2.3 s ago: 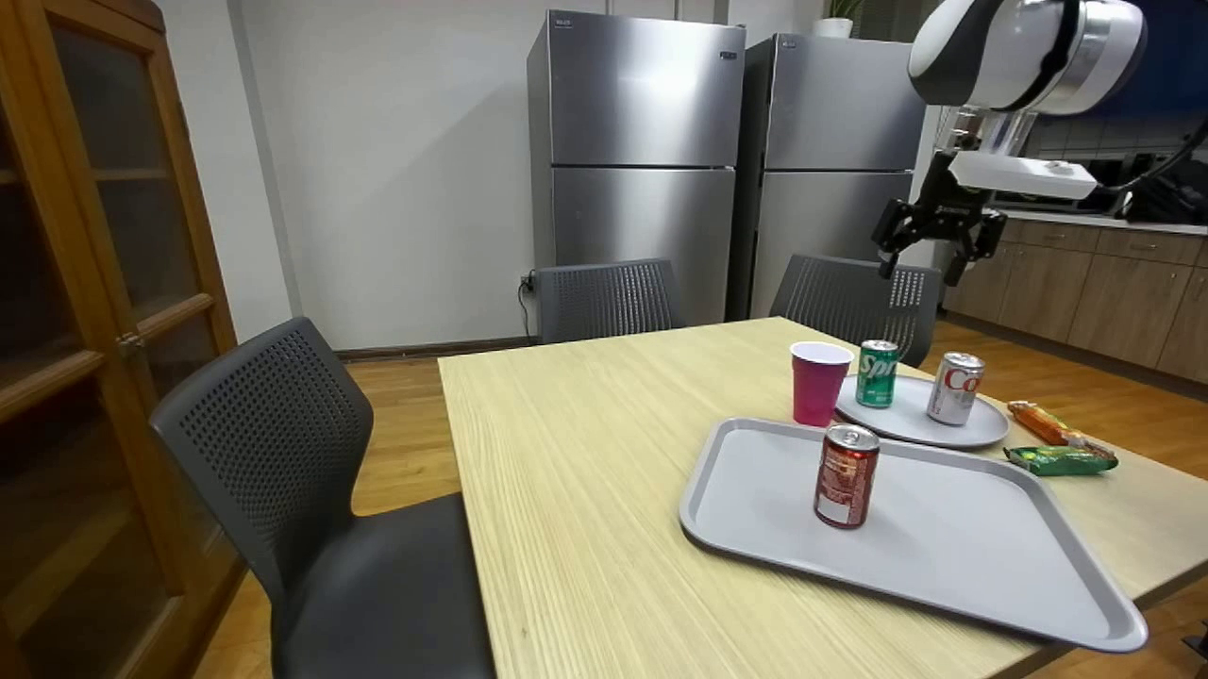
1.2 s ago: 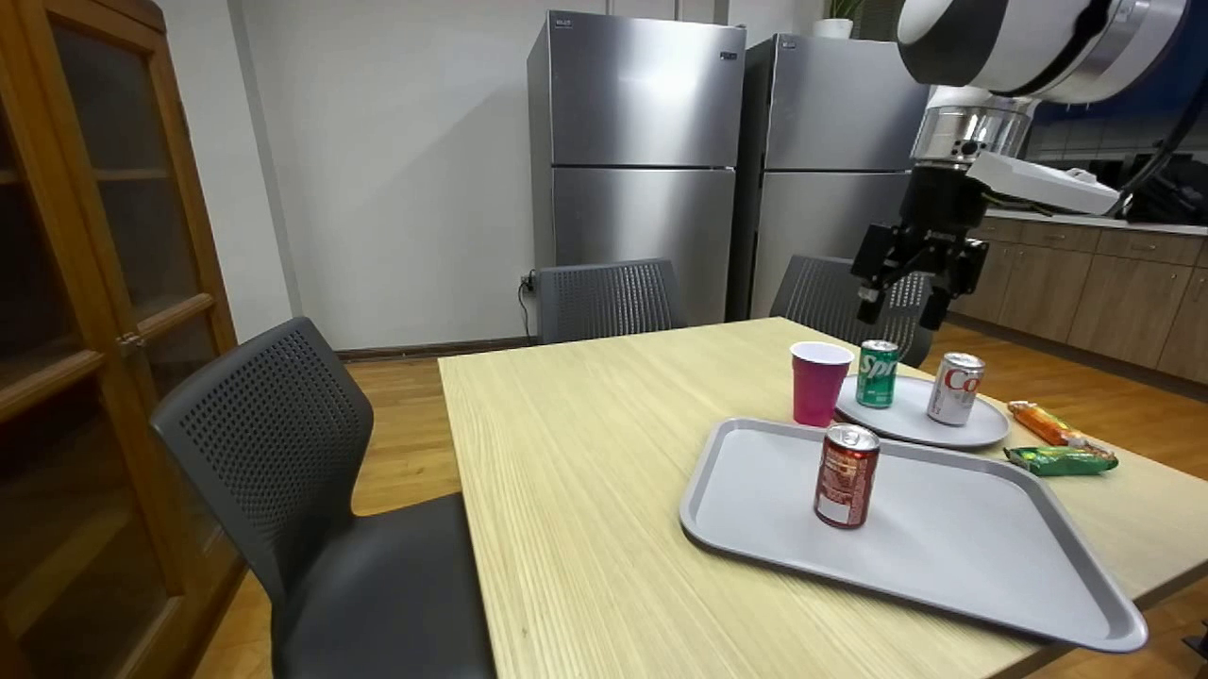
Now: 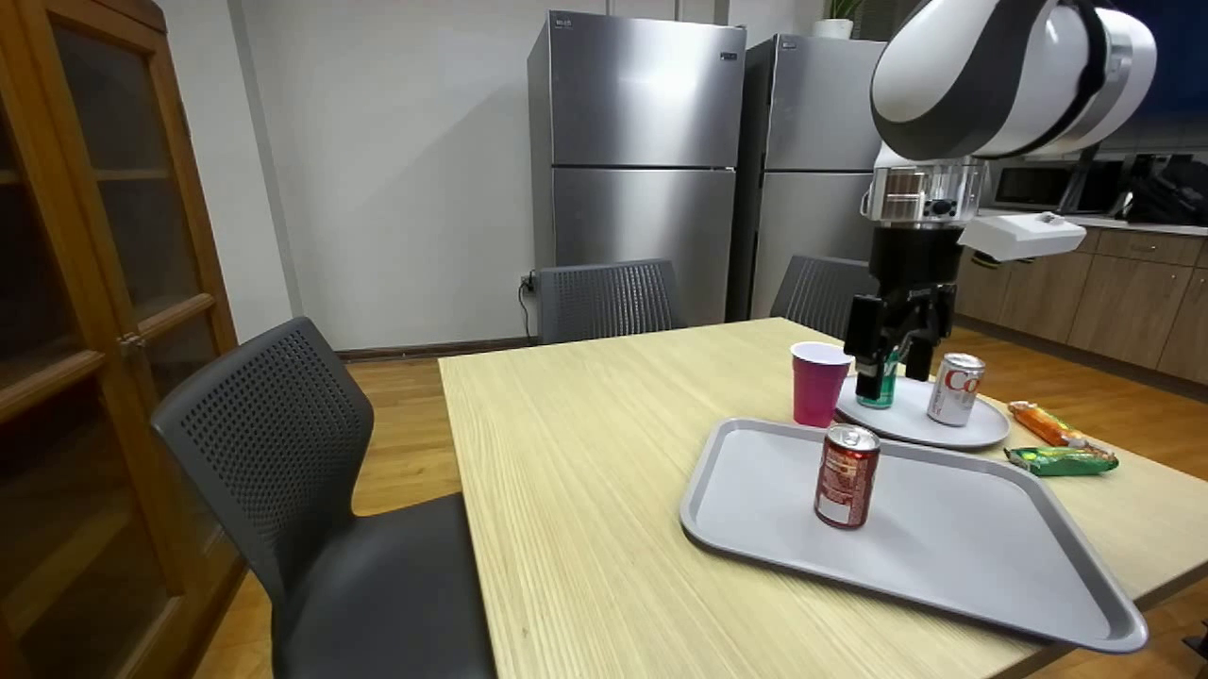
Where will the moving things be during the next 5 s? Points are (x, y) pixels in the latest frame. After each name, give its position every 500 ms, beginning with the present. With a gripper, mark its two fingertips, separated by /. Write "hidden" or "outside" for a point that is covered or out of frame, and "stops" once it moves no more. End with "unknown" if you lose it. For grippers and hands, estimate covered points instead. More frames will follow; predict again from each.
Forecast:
red soda can: (846, 475) (846, 475) (846, 475) (846, 475) (846, 475) (846, 475) (846, 475) (845, 474) (844, 472) (850, 447) (869, 415)
gripper: (912, 378)/(872, 397) (911, 381)/(871, 401) (912, 388)/(873, 408) (900, 413)/(864, 436) (882, 428)/(846, 451) (869, 437)/(835, 462) (866, 444)/(833, 470) (862, 452)/(836, 474) (856, 455)/(835, 473) (862, 429)/(839, 444) (881, 398)/(853, 409)

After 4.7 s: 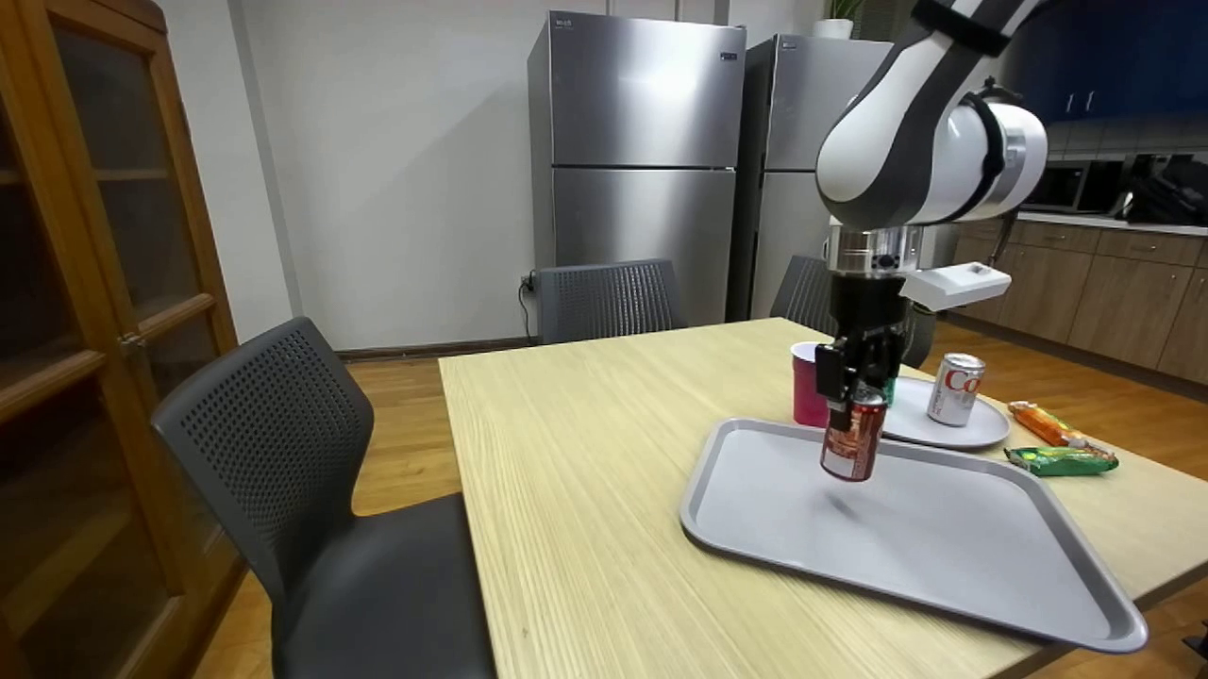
red soda can: (853, 434) (876, 405) (899, 396) (900, 396) (902, 390) (907, 385) (907, 388) (904, 393) stops
gripper: (866, 416)/(842, 430) (893, 391)/(863, 401) (919, 383)/(884, 389) (919, 385)/(882, 390) (921, 381)/(883, 383) (929, 377)/(891, 377) (927, 379)/(890, 379) (925, 385)/(888, 385) (933, 376)/(878, 376) (934, 363)/(878, 363) (944, 332)/(886, 332)

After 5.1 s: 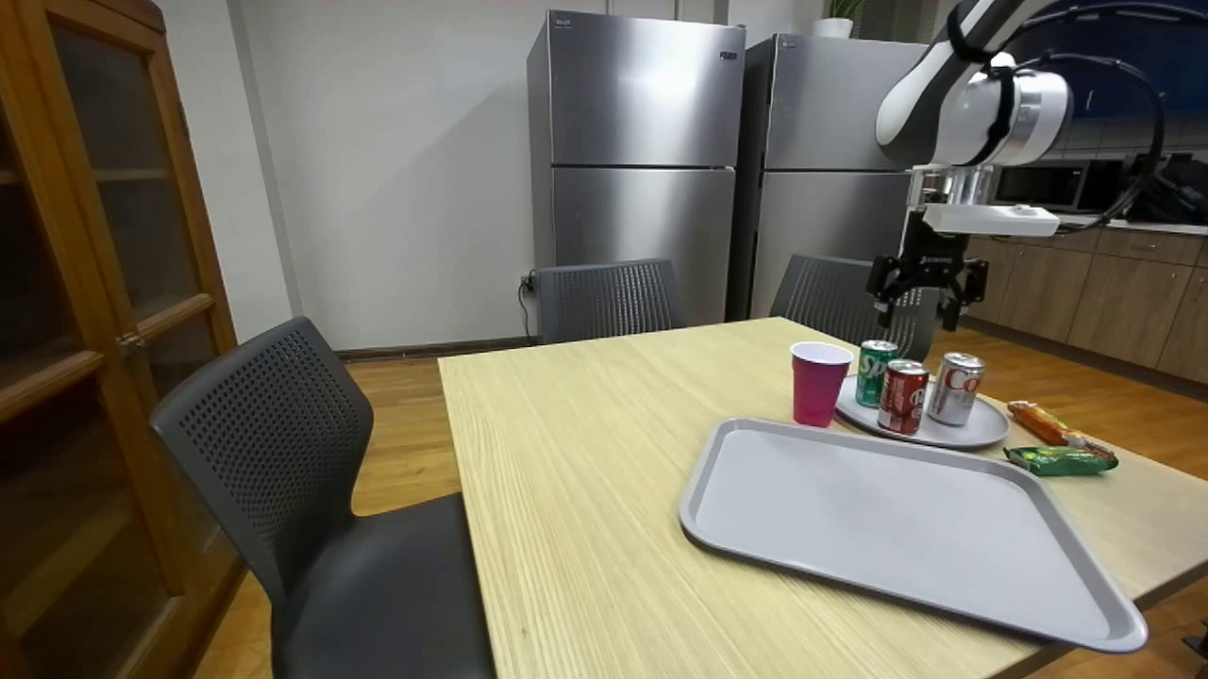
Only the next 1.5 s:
gripper: (946, 330)/(888, 330) (965, 328)/(906, 329) (1000, 331)/(943, 340) (1040, 330)/(984, 344)

